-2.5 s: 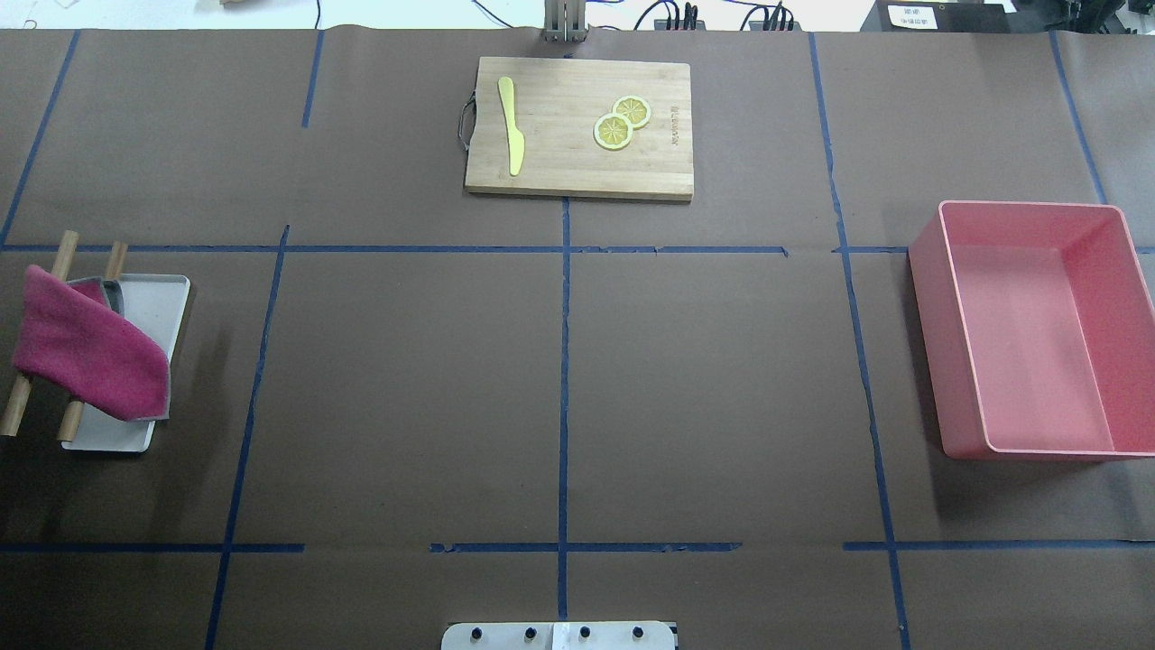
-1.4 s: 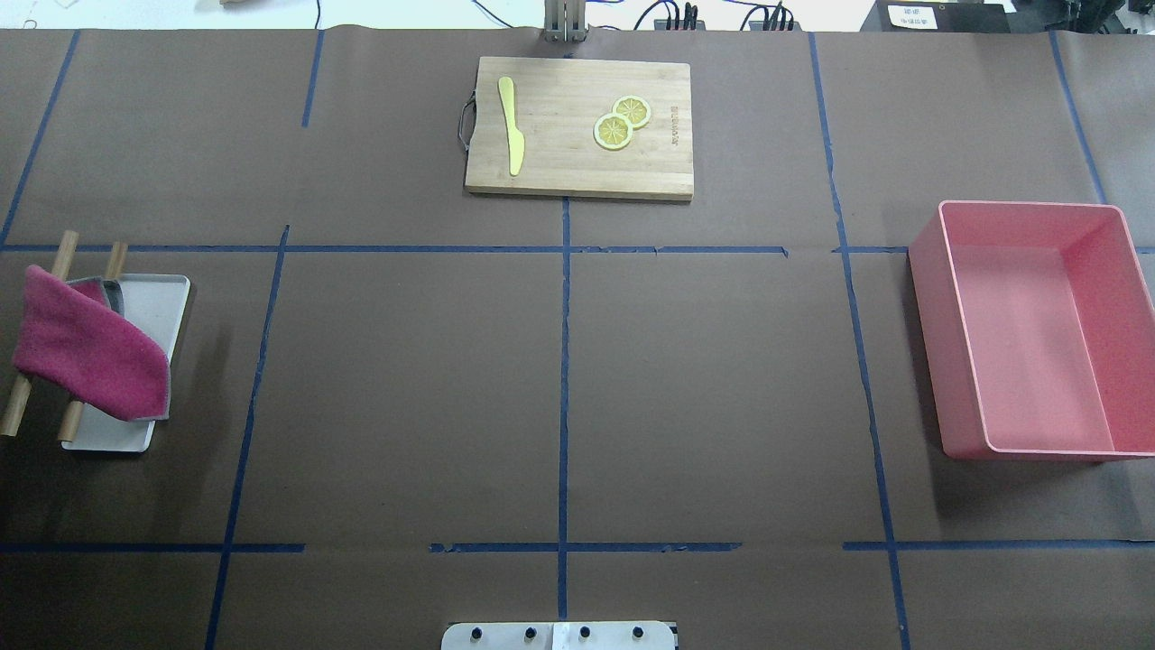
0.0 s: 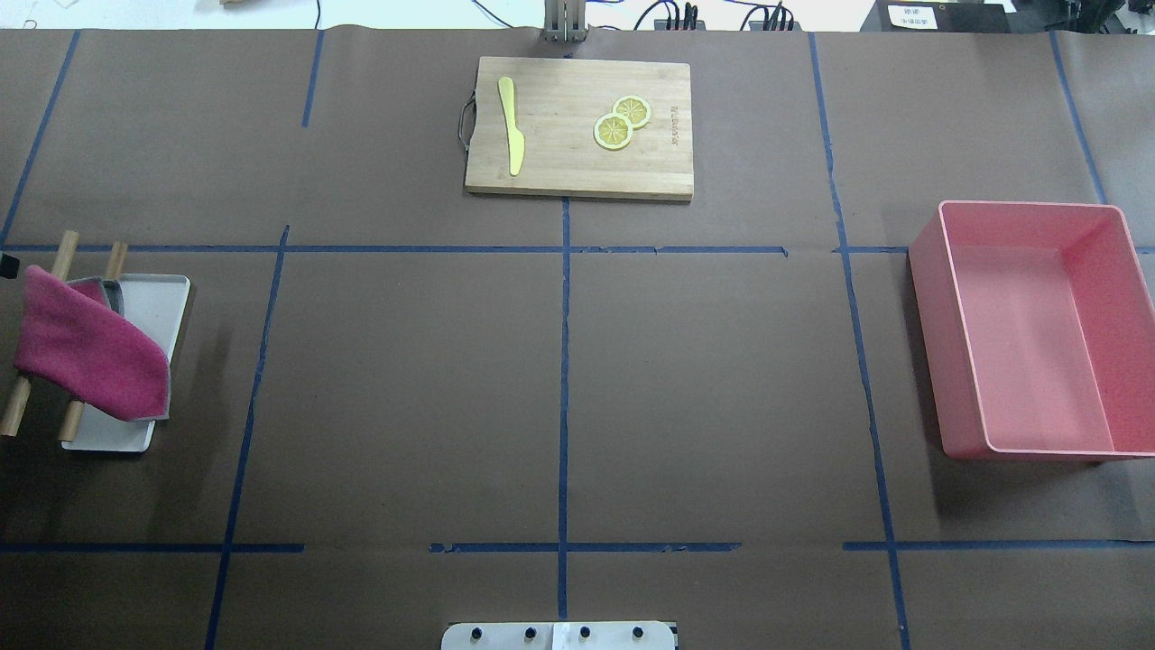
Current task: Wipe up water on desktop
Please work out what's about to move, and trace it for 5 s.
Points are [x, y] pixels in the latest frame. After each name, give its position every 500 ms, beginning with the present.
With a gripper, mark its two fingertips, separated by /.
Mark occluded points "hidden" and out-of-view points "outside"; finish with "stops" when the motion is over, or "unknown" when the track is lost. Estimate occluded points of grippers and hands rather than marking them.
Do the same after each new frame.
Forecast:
pink cloth: [90, 348] [91, 348] [92, 348] [97, 341] [103, 333] [175, 277] [333, 276] [458, 269] [534, 262] [568, 270] [597, 285]
robot's left gripper: outside/[14, 269] outside/[61, 293] [11, 293]/[64, 296] [44, 291]/[50, 292] [51, 284]/[56, 284] [119, 237]/[123, 235] [293, 241]/[297, 237] [430, 242]/[432, 237] [505, 234]/[506, 229] [534, 238]/[534, 233] [566, 260]/[566, 255]
robot's right gripper: outside outside outside outside outside outside [1139, 283]/outside [969, 260]/[995, 208] [790, 261]/[810, 199] [664, 314]/[686, 241] [629, 333]/[651, 258]

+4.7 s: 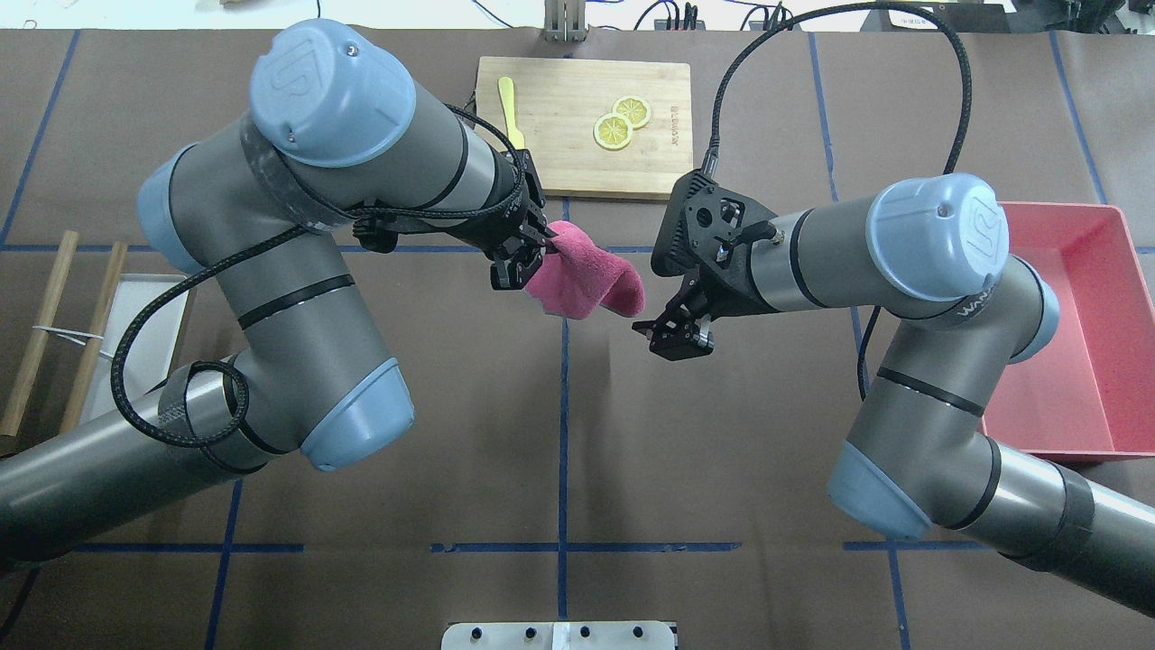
pink cloth: [583, 274] [604, 289] [611, 291] [610, 291] [618, 296] [649, 292] [695, 271] [725, 284] [753, 298] [775, 329] [779, 357]
robot's left gripper: [550, 248]/[550, 243] [579, 267]/[579, 262] [591, 272]/[591, 267] [591, 276]/[592, 264] [574, 300]/[589, 246] [442, 318]/[497, 258] [270, 313]/[353, 298] [66, 270]/[149, 289] outside outside outside
robot's right gripper: [639, 326]/[662, 252] [625, 335]/[648, 260] [623, 335]/[645, 264] [622, 311]/[630, 290] [633, 304]/[634, 300] [659, 300]/[661, 297] [706, 273]/[709, 271] [733, 282]/[737, 282] [764, 295]/[768, 295] [782, 326]/[786, 326] [776, 350]/[780, 350]

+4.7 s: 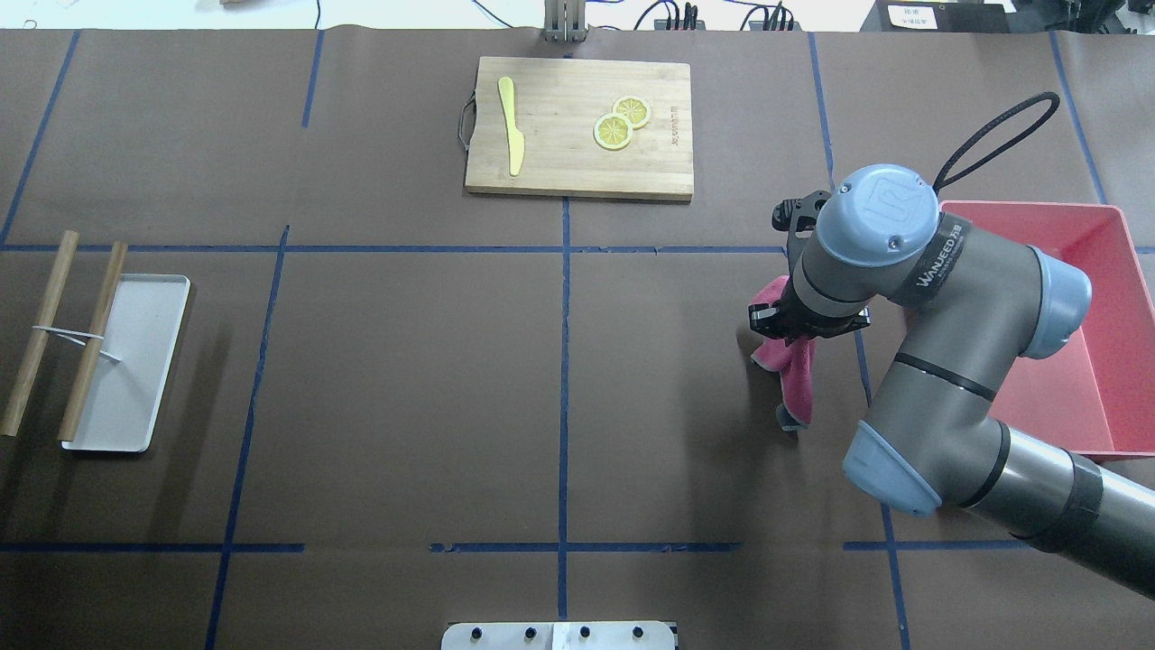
pink cloth: [785, 348] [753, 367] [626, 400] [651, 389] [712, 382] [833, 379] [744, 373] [607, 375] [655, 330] [808, 254] [1024, 240]
robot's right gripper: [788, 340]/[792, 340] [736, 359]/[739, 359] [596, 373]/[599, 373] [597, 374]/[601, 375] [721, 364]/[725, 364] [832, 368]/[836, 367] [729, 361]/[732, 361] [603, 351]/[606, 352] [653, 313]/[657, 313] [811, 245]/[815, 245] [1030, 239]/[1034, 238]

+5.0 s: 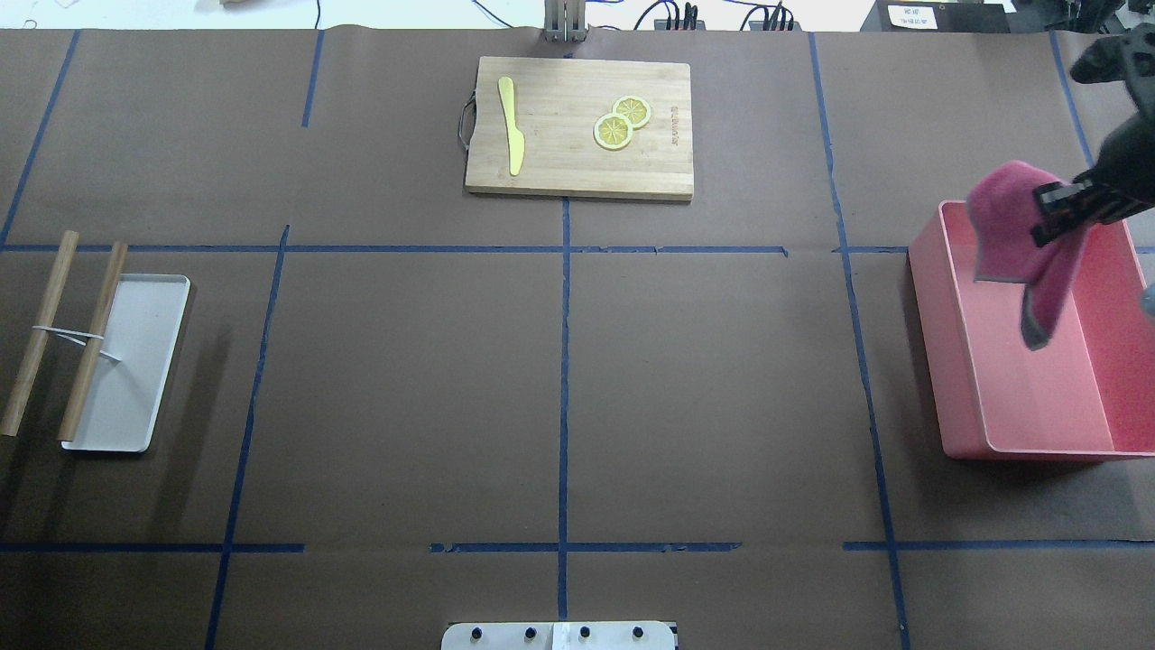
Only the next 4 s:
pink cloth: [1027, 240] [1110, 248] [1069, 291] [1025, 329] stops
robot's right gripper: [1033, 239]/[1037, 238] [1145, 247]/[1150, 246] [1142, 250]/outside [1125, 248]/outside [1145, 262]/outside outside outside stops

